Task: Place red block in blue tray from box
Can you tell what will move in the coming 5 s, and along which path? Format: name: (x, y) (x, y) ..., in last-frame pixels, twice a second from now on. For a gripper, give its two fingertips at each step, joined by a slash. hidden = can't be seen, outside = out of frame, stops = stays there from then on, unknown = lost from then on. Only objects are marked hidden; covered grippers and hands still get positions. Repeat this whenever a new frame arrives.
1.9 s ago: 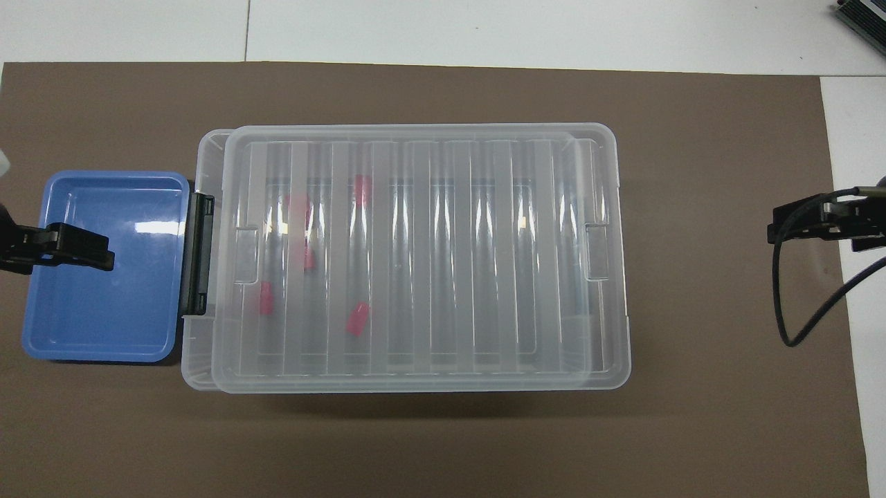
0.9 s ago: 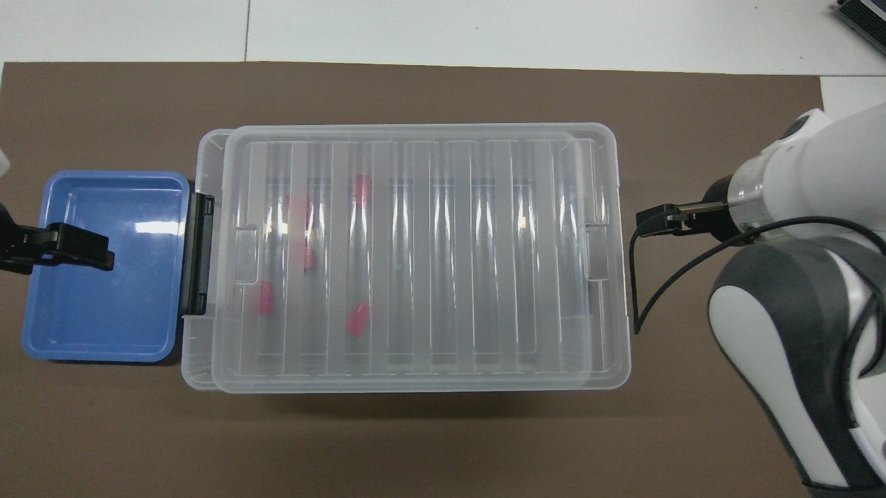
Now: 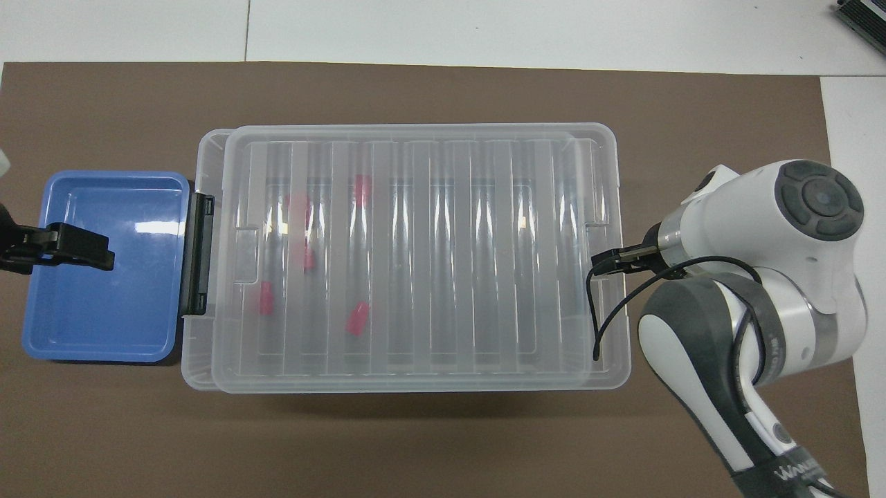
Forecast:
clear plastic box lid: (421, 257) (423, 257) (457, 257) (494, 258) (526, 259) (539, 259) stops
robot's left gripper: (103, 260)/(27, 265) (103, 260)/(27, 265) (103, 260)/(27, 265) (103, 260)/(27, 265) (103, 260)/(27, 265) (103, 260)/(27, 265) (103, 260)/(27, 265) (103, 260)/(27, 265) (103, 260)/(27, 265) (157, 231)/(83, 253) (282, 235)/(217, 266)
robot's right gripper: (661, 259)/(606, 267) (667, 257)/(612, 265) (702, 254)/(648, 264) (737, 257)/(682, 266) (768, 261)/(713, 272) (779, 264)/(724, 276) (801, 259)/(741, 270) (853, 235)/(781, 237) outside/(858, 242) outside/(833, 246) outside/(829, 248)

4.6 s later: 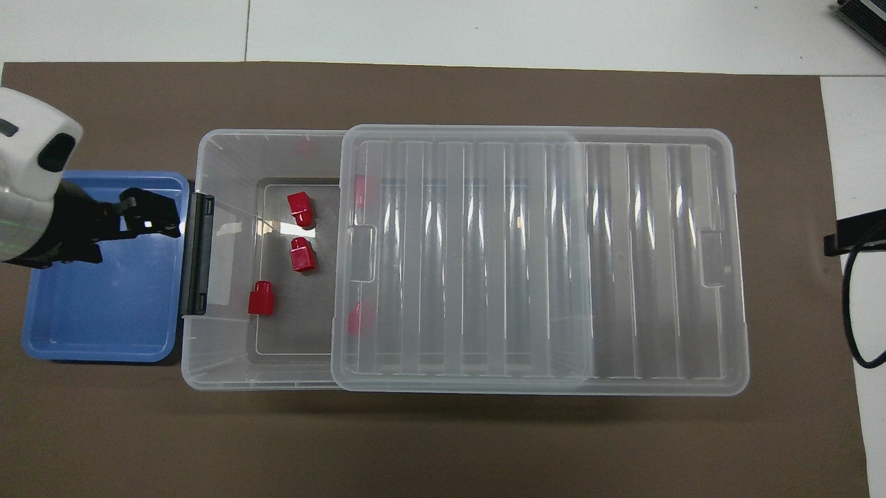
red block: (303, 255) (303, 255) (303, 255) (303, 255) (303, 255) (303, 255) (303, 255) (304, 255) (304, 256) (299, 256) (281, 255)
robot's left gripper: (172, 227)/(99, 252) (289, 238)/(226, 268) (315, 237)/(262, 264) (292, 217)/(239, 241) (306, 229)/(258, 250) (321, 236)/(275, 255) (323, 244)/(277, 259) (322, 245)/(278, 258) (310, 249)/(293, 254) (307, 252)/(289, 256) (290, 248)/(271, 253)

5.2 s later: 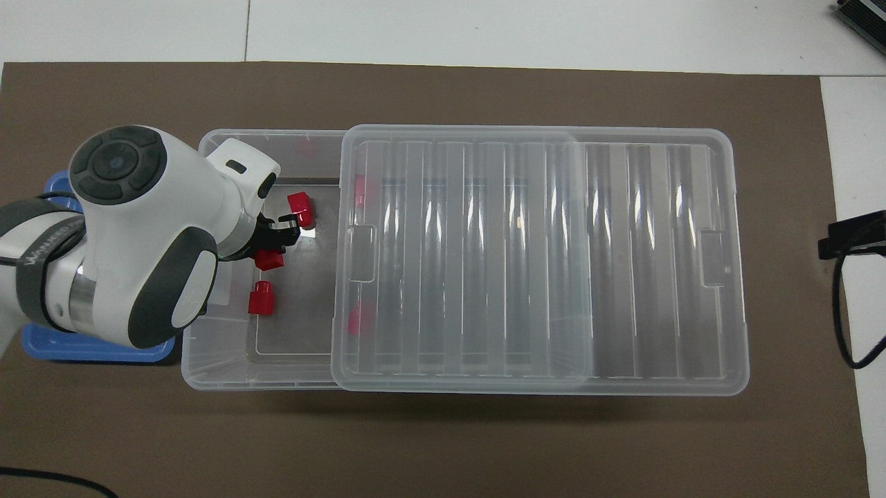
clear plastic box lid: (540, 259) (540, 259) (540, 259) (540, 259) (540, 259) (540, 259) (540, 259) (540, 259) (540, 259) (535, 259) (512, 258)
red block: (269, 253) (245, 249) (186, 247) (83, 246) (26, 252) (67, 254) (110, 255) (133, 257) stops
robot's left gripper: (280, 246)/(260, 252) (234, 237)/(210, 243) (163, 234)/(138, 238) (67, 242)/(42, 243) (27, 250)/(3, 250) (91, 254)/(70, 254) (129, 252)/(109, 252) (143, 256)/(124, 256) (147, 256)/(120, 257) (155, 256)/(106, 256) (142, 250)/(90, 250)
robot's right gripper: outside/(827, 250) outside/(827, 250) outside/(827, 250) outside/(822, 252) outside/(819, 253) outside/(816, 251) (851, 241)/(826, 240) (787, 236)/(786, 236) (755, 231)/(754, 231) (733, 230)/(732, 230) (705, 230)/(705, 230)

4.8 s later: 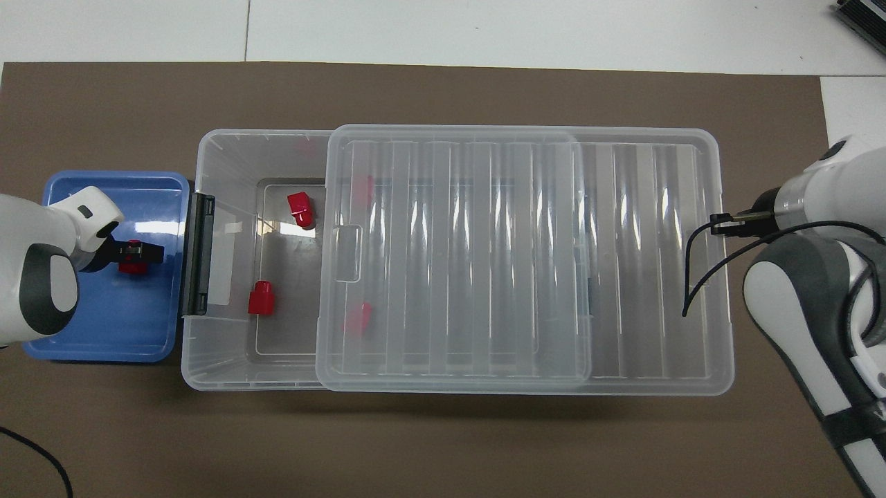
clear plastic box lid: (525, 259) (489, 257) (462, 257) (444, 257) (431, 257) (422, 257) (416, 256) (410, 256) (406, 257) stops
robot's left gripper: (152, 253)/(102, 254) (108, 244)/(49, 245) (100, 219)/(32, 219) (104, 232)/(34, 229) (127, 235)/(58, 230) (124, 235)/(55, 230) (117, 235)/(47, 230) stops
robot's right gripper: (715, 230)/(714, 230) (691, 229)/(691, 229) (665, 227)/(664, 227) (642, 224)/(641, 224) (623, 224)/(622, 224) (622, 223)/(621, 223) (613, 222)/(613, 222) (610, 222)/(609, 222) (612, 222)/(607, 223) (690, 219)/(642, 218) (793, 216)/(725, 212)

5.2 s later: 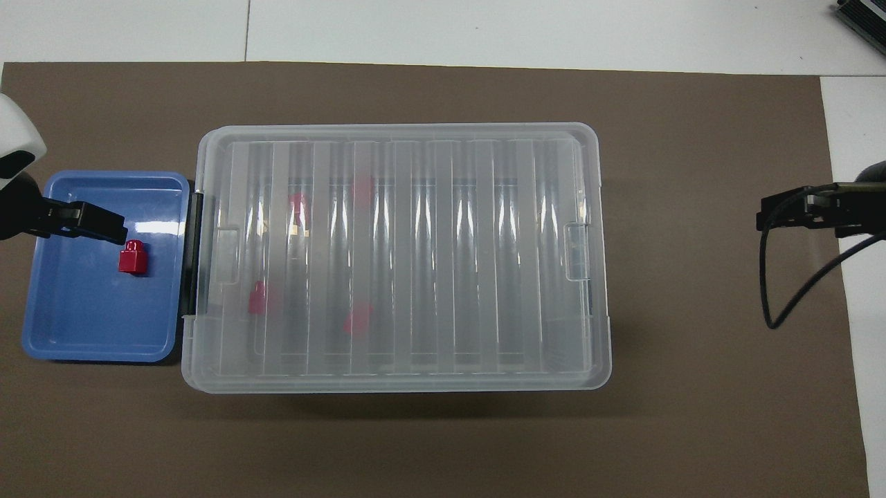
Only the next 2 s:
robot's right gripper: (832, 227)/(760, 221) (879, 247)/(802, 236) (877, 249)/(801, 238) (864, 243)/(787, 235) (865, 243)/(789, 235)

